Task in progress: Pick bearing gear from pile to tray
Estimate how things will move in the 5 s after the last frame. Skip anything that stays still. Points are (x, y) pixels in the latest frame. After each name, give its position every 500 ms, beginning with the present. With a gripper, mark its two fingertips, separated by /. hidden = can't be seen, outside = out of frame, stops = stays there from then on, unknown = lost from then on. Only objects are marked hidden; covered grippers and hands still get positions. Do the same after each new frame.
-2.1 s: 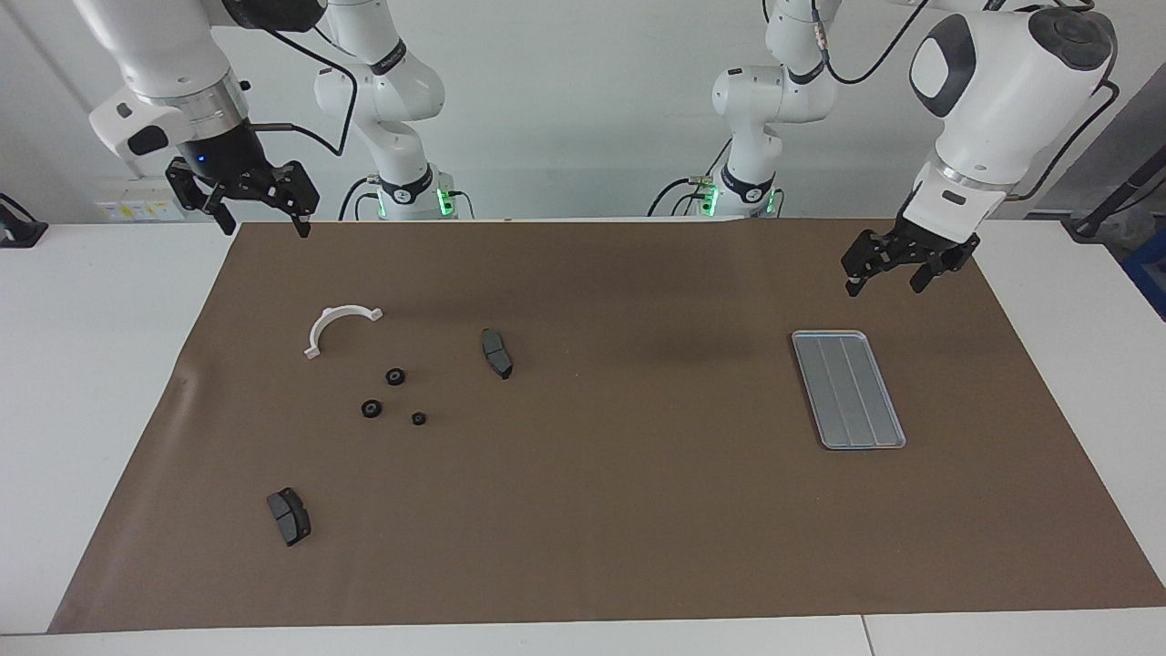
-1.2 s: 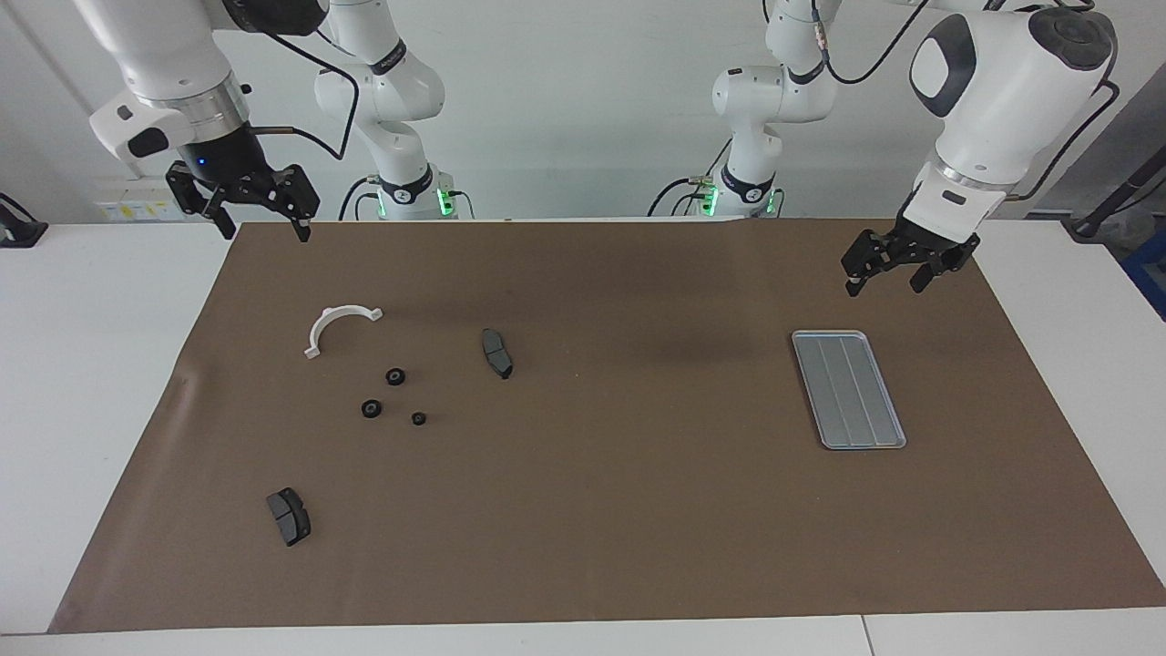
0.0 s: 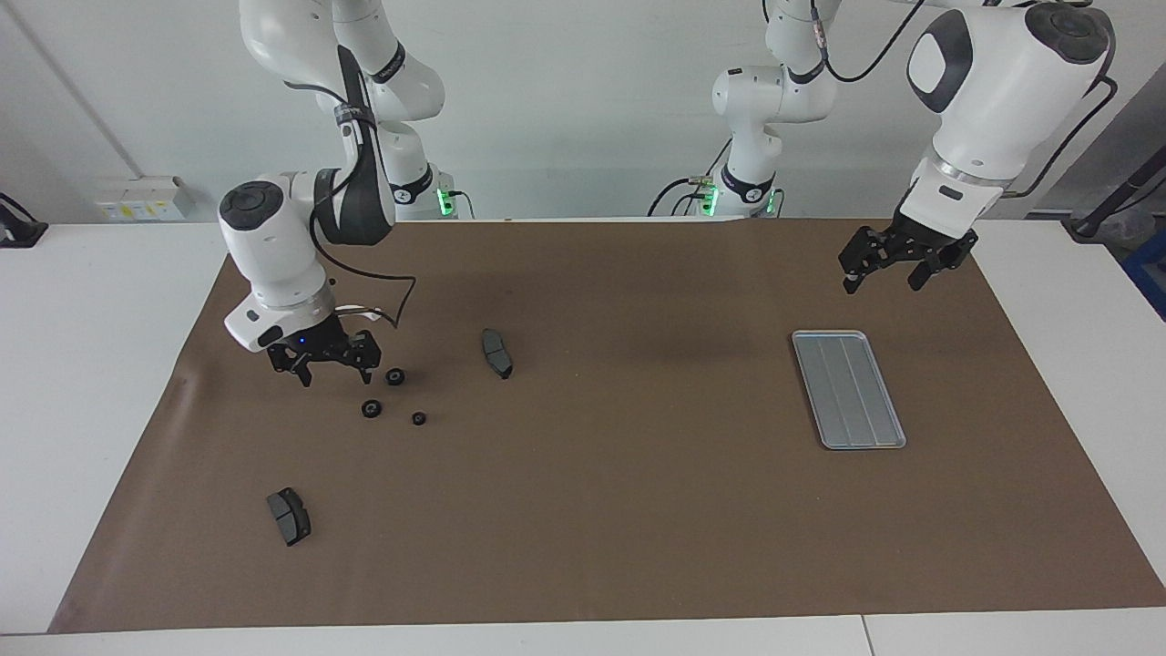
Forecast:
black bearing gear: (372, 408) (372, 408) (372, 408) (372, 408) (372, 408) (375, 406) (429, 382) (510, 364) (584, 364) (604, 371) (611, 380)
robot's left gripper: (856, 287)/(916, 283) (857, 286)/(917, 282) (898, 284)/(956, 276) (922, 274)/(982, 265) (902, 248)/(965, 242) (894, 250)/(957, 244) (885, 255)/(947, 250) (875, 256)/(937, 252) (870, 259)/(933, 256) (866, 259)/(929, 256) (856, 265)/(919, 261)
robot's right gripper: (308, 383)/(364, 381) (336, 403)/(389, 395) (345, 410)/(389, 403) (352, 413)/(386, 408) (359, 413)/(378, 410) (364, 413)/(383, 410) (405, 382)/(425, 380) (506, 356)/(526, 356) (577, 363)/(595, 365) (605, 380)/(624, 382) (597, 379)/(631, 383)

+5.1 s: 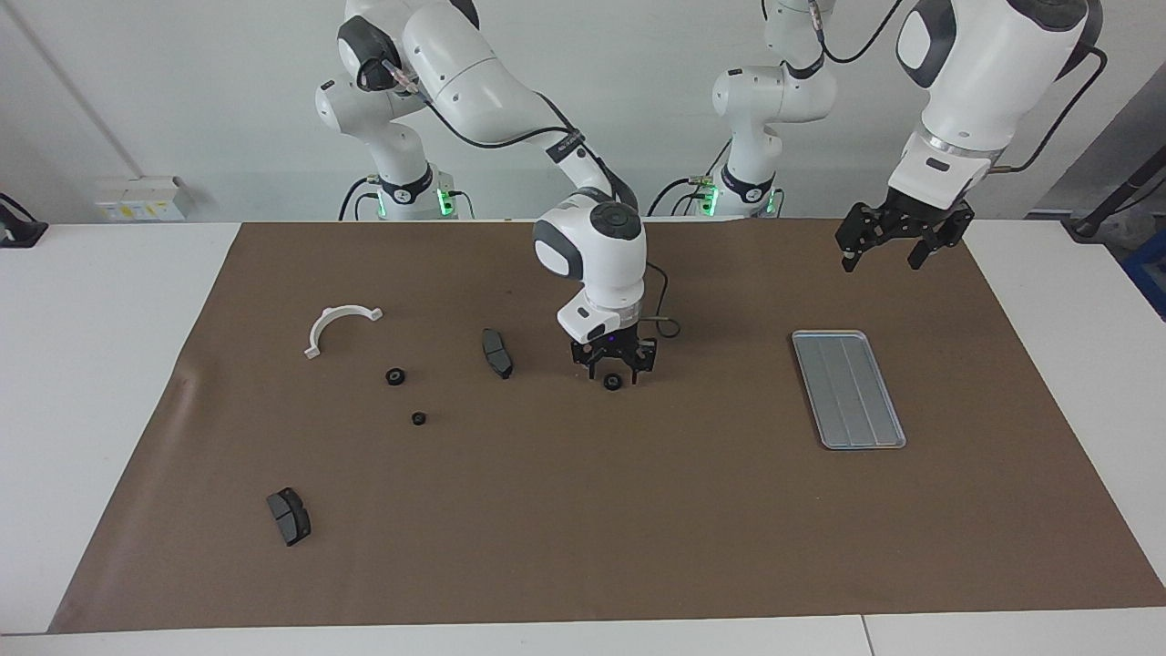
robot's left gripper: (854, 265)/(916, 262) (820, 276)/(880, 271) (735, 319)/(792, 310) (680, 356)/(736, 350) (624, 387)/(676, 381) (600, 391)/(650, 387) (591, 386)/(638, 380) (589, 385)/(636, 380) (590, 385)/(627, 381) (594, 385)/(622, 382) (601, 386)/(619, 384)
robot's right gripper: (595, 378)/(633, 383) (507, 383)/(561, 393) (391, 395)/(448, 399) (357, 395)/(411, 389) (366, 383)/(416, 376) (377, 377)/(413, 370) (381, 375)/(412, 368) (388, 374)/(404, 371) (387, 377)/(403, 373) (383, 376)/(399, 373) (396, 367)/(413, 365)

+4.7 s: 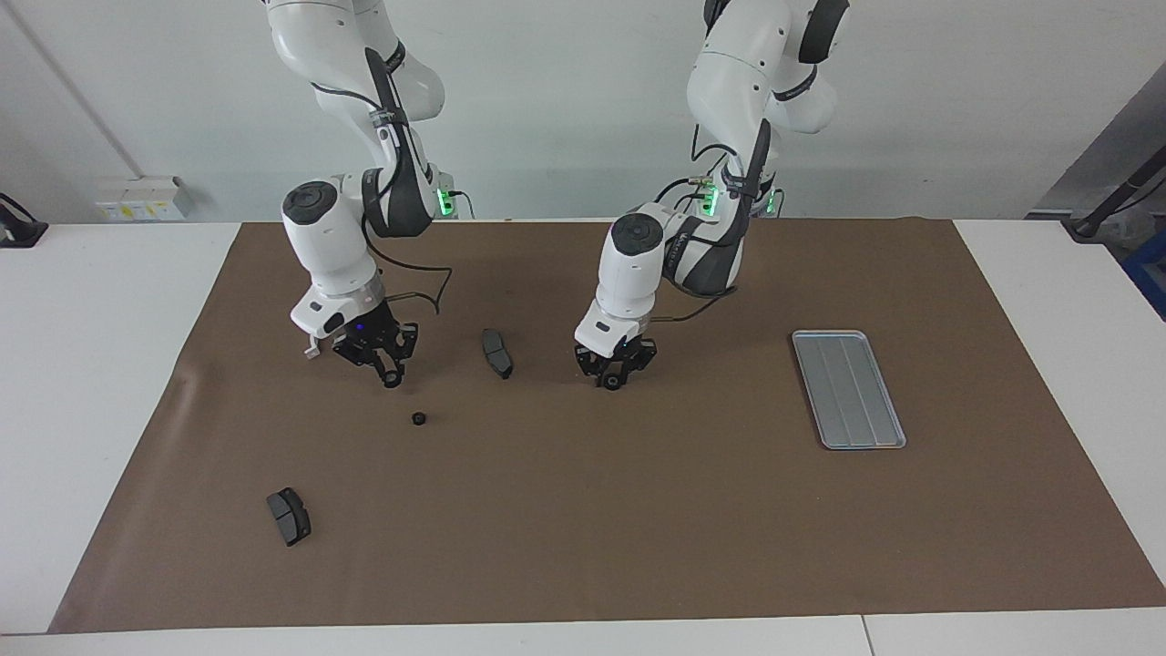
black bearing gear: (612, 381) (618, 383) (652, 390) (745, 394) (833, 387) (845, 385) (837, 391) stops
black bearing gear: (390, 379) (407, 355) (433, 335) (500, 331) (580, 340) (613, 365) (622, 383) stops
robot's left gripper: (597, 386)/(621, 383) (602, 386)/(620, 384) (636, 397)/(654, 394) (746, 394)/(766, 392) (831, 389)/(850, 390) (844, 385)/(862, 387) (835, 392)/(854, 394) (834, 398)/(853, 399) (824, 398)/(860, 402) (767, 398)/(804, 399) (695, 395)/(728, 393)
robot's right gripper: (383, 375)/(400, 373) (404, 355)/(421, 353) (424, 327)/(442, 326) (491, 322)/(509, 322) (575, 334)/(592, 335) (606, 359)/(622, 361) (617, 380)/(632, 381) (609, 381)/(635, 383) (569, 379)/(621, 386) (441, 399)/(499, 403) (372, 422)/(428, 412)

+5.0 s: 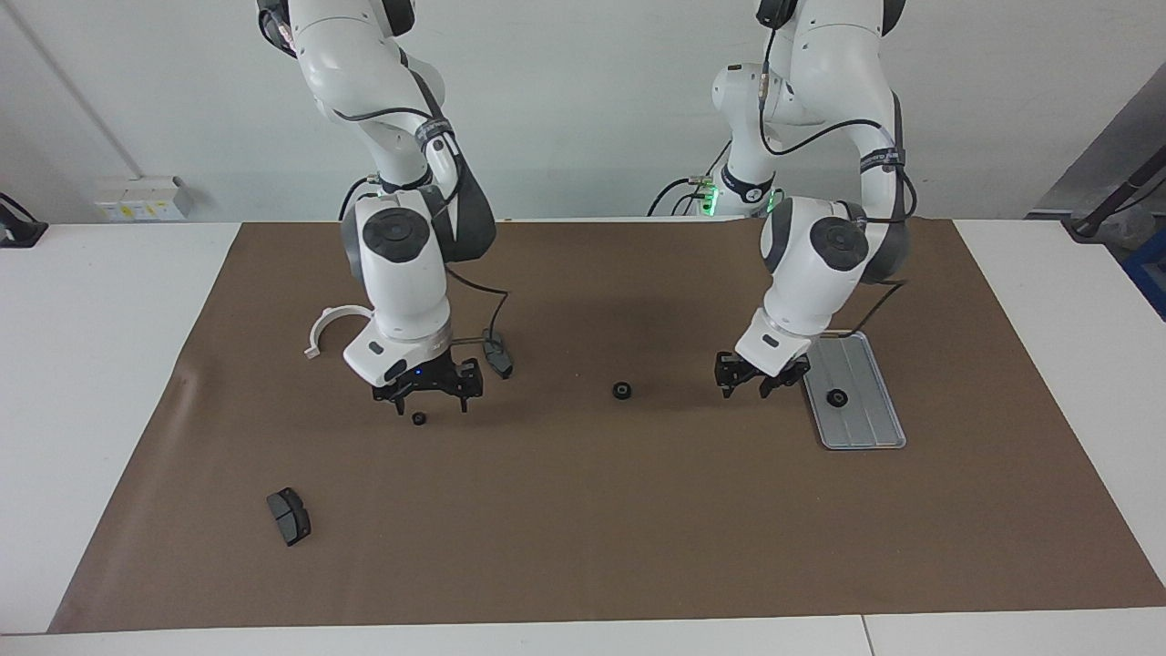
black bearing gear: (621, 390) (621, 390) (621, 390) (621, 390) (621, 390) (621, 390) (625, 391) (635, 394) (687, 401) (792, 389) (836, 377)
small black bearing gear: (419, 417) (419, 417) (419, 417) (419, 417) (419, 417) (419, 417) (437, 408) (455, 397) (500, 384) (578, 372) (604, 381)
robot's left gripper: (697, 395)/(731, 393) (639, 395)/(670, 393) (607, 387)/(637, 384) (606, 390)/(634, 387) (606, 396)/(633, 394) (608, 397)/(632, 395) (612, 398)/(630, 396) (621, 398)/(639, 395) (697, 408)/(716, 406) (816, 388)/(835, 389) (863, 372)/(882, 376)
robot's right gripper: (374, 422)/(430, 412) (388, 424)/(428, 415) (401, 422)/(431, 415) (403, 421)/(430, 415) (410, 420)/(423, 417) (419, 416)/(432, 413) (423, 413)/(437, 411) (446, 395)/(460, 394) (502, 382)/(516, 382) (592, 373)/(605, 374) (609, 388)/(622, 388)

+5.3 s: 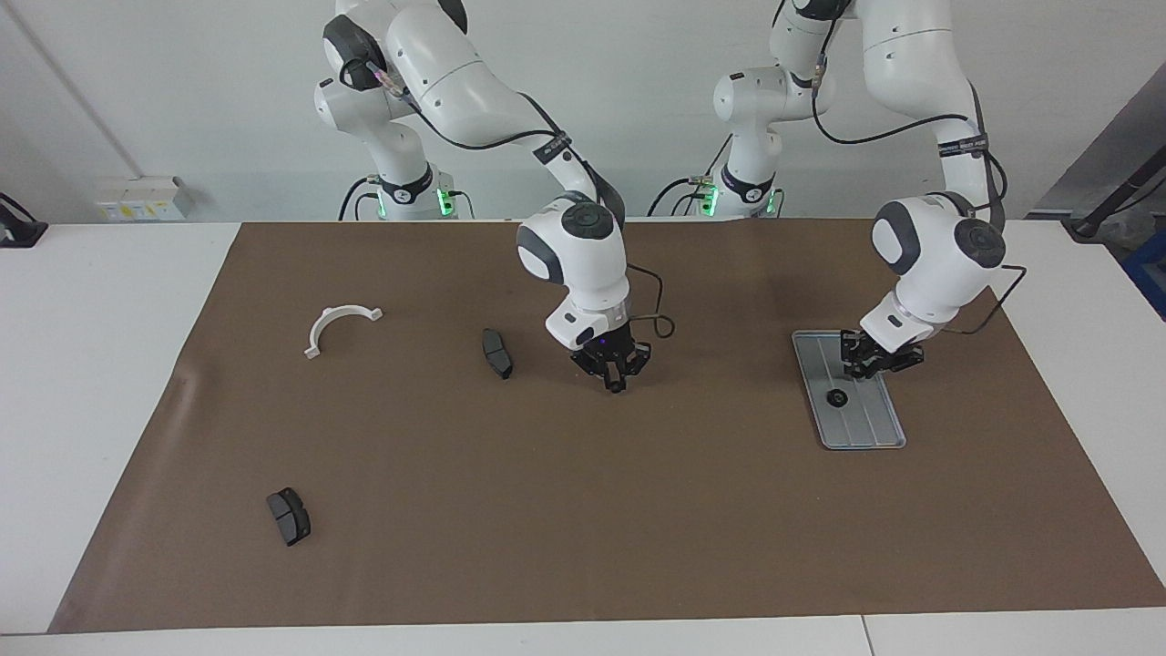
robot's left gripper: (851, 371)/(869, 374) (843, 364)/(868, 369) (837, 369)/(867, 374) (748, 373)/(774, 373) (670, 381)/(695, 378) (625, 401)/(650, 397) (602, 398)/(626, 395) stops
robot's right gripper: (610, 388)/(623, 388) (604, 390)/(623, 390) (575, 395)/(626, 397) (472, 397)/(530, 405) (393, 377)/(455, 386) (309, 320)/(375, 328) (245, 257)/(313, 264) (224, 235)/(292, 241) (230, 234)/(298, 239) stops

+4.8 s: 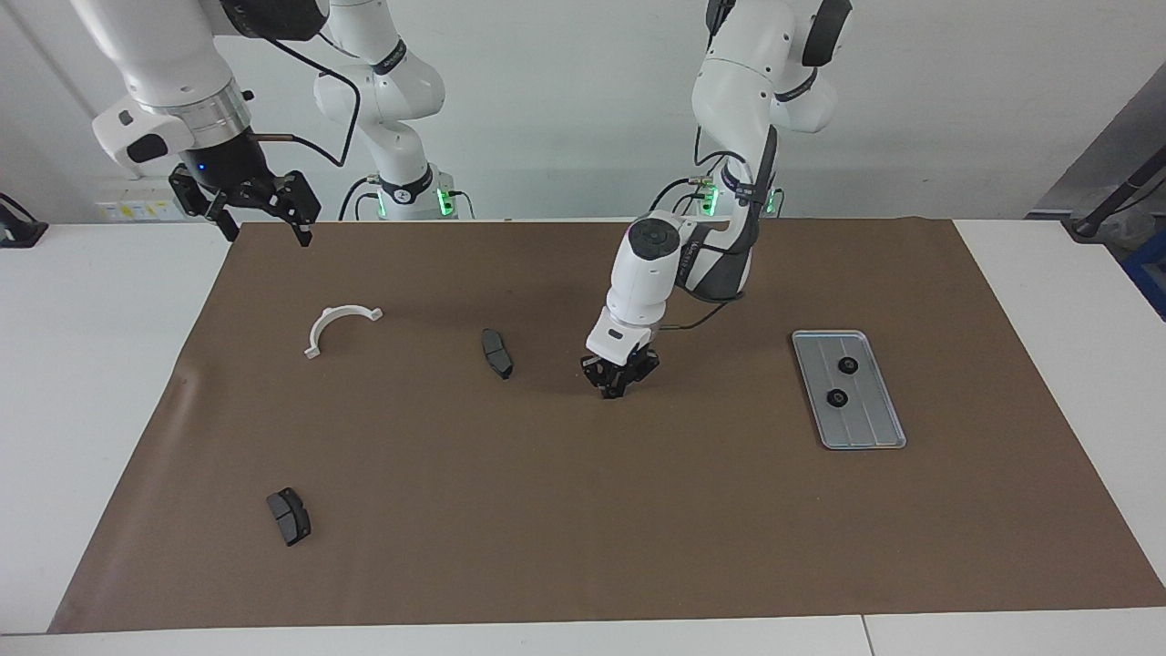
small black bearing gear: (612, 392) (612, 392) (654, 396) (766, 390) (858, 392) (877, 398) (872, 407) stops
robot's left gripper: (605, 397)/(617, 396) (609, 397)/(621, 395) (670, 405)/(682, 403) (797, 390)/(810, 390) (879, 392)/(893, 393) (876, 402)/(889, 404) (871, 407)/(889, 409) (864, 398)/(894, 402) (873, 337)/(906, 343) (870, 259)/(925, 268) (875, 230)/(938, 240)

